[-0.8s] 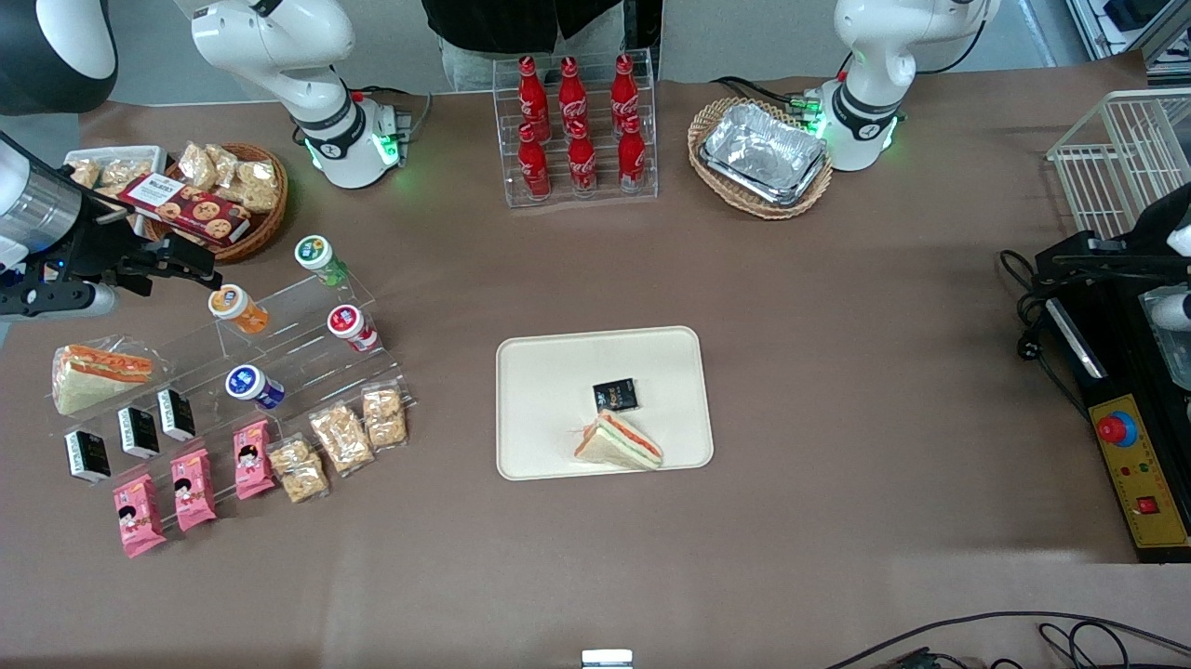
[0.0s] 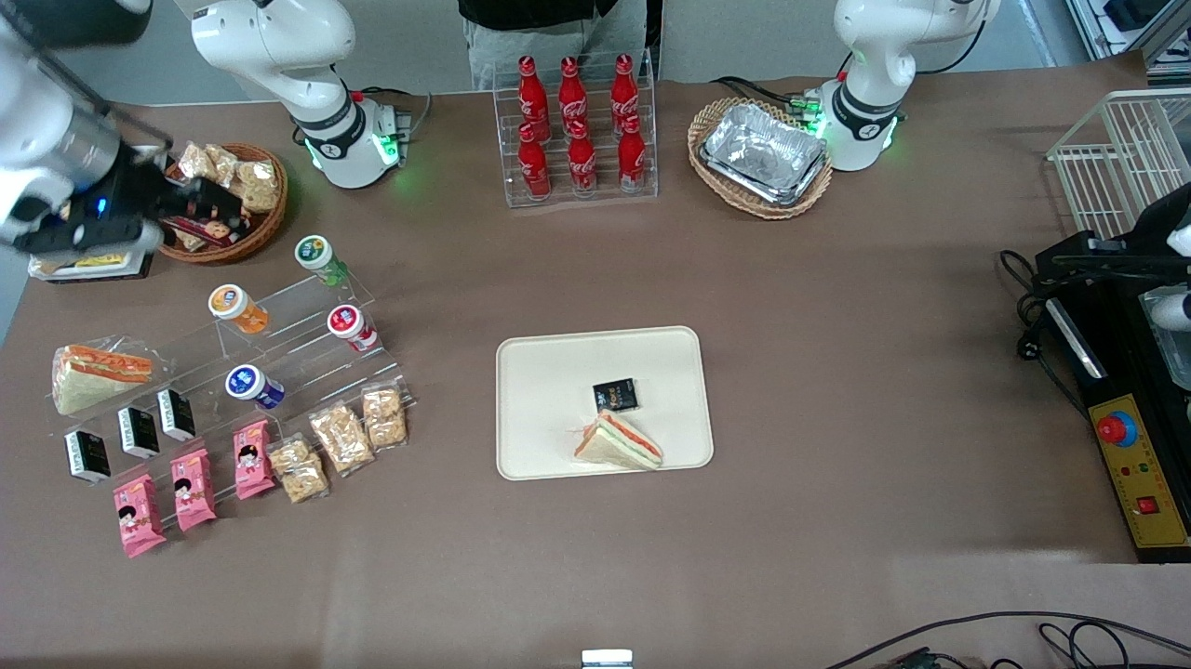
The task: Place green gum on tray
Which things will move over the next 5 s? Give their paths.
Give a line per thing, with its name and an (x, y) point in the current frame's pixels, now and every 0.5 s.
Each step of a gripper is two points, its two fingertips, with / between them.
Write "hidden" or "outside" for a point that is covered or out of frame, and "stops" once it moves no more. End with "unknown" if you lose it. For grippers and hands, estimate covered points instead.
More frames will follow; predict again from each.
green gum bottle: (320, 260) (320, 260) (320, 260) (320, 260) (320, 260) (322, 261) (389, 273) (456, 285) (511, 316) (541, 364) (540, 362)
black robot gripper: (242, 227)/(242, 206) (260, 184)/(263, 163) (287, 230)/(291, 211) (300, 242)/(306, 224) (312, 255)/(321, 237) (326, 268)/(337, 249) (393, 282)/(403, 262) (460, 295)/(469, 275) (514, 328)/(523, 307) (543, 378)/(553, 354) (523, 369)/(533, 343)

